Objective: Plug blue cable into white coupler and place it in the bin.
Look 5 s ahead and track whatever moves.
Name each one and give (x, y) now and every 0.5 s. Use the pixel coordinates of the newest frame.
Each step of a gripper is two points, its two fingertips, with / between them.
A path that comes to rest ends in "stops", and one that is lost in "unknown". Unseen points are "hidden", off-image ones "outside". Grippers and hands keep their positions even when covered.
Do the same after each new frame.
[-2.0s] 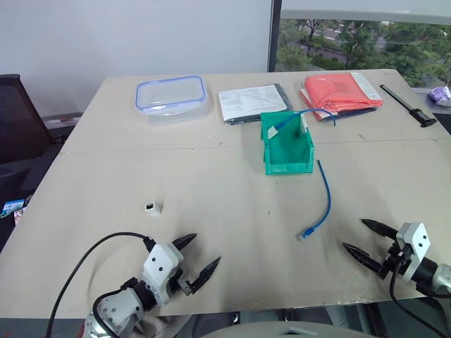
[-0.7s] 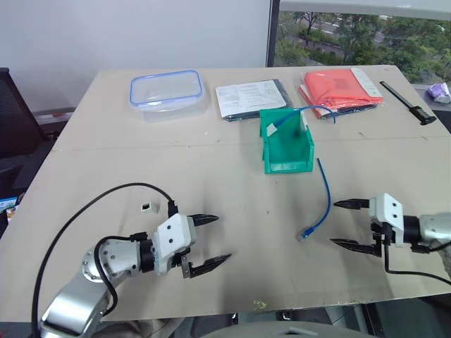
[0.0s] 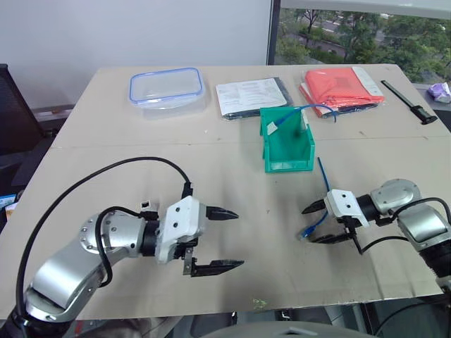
blue network cable: (327, 204) (330, 208) (295, 193) (297, 194) (298, 195) (307, 190) (320, 179) (326, 176) (333, 171) (336, 164) (337, 161)
left gripper: (239, 217)/(245, 262) (238, 217)/(245, 261) (217, 196)/(226, 229) (242, 184)/(247, 213) (255, 191)/(256, 210) (267, 197)/(268, 201) (286, 191)/(287, 194) (294, 189)/(294, 192) (263, 192)/(270, 196) (179, 205)/(203, 206) (118, 224)/(157, 220)
right gripper: (302, 213)/(311, 242) (302, 225)/(305, 230) (261, 192)/(259, 204) (288, 179)/(276, 209) (314, 205)/(298, 233) (313, 204)/(297, 228) (300, 195)/(289, 209) (294, 175)/(289, 180) (296, 172)/(293, 176) (297, 168)/(294, 172) (297, 165)/(294, 169)

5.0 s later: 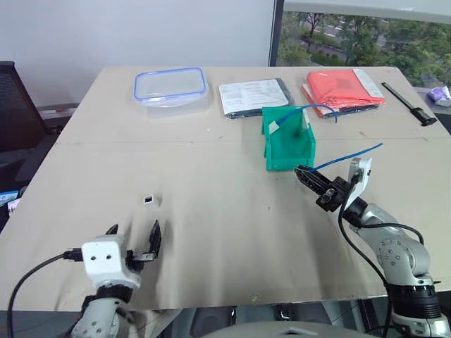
blue network cable: (337, 161) (334, 162) (333, 163) (316, 154) (309, 157) (307, 159) (304, 156) (300, 149) (295, 122) (289, 114) (282, 121)
white coupler: (151, 201) (151, 201) (168, 190) (261, 197) hidden hidden hidden (271, 194) (276, 159) (275, 149) (275, 147)
left gripper: (118, 224)/(157, 220) (133, 202)/(166, 197) (164, 187)/(176, 186) (267, 194)/(273, 204) (275, 198)/(281, 209) (276, 198)/(281, 211) (277, 192)/(280, 217) (272, 179)/(278, 210) (248, 143)/(268, 162) (227, 150)/(253, 165) (201, 200)/(227, 213)
right gripper: (297, 165)/(294, 169) (295, 168)/(292, 171) (294, 170)/(290, 175) (273, 175)/(270, 181) (268, 186)/(266, 193) (268, 188)/(266, 195) (265, 186)/(263, 192) (265, 175)/(264, 182) (273, 134)/(272, 139) (295, 138)/(290, 146) (340, 199)/(325, 220)

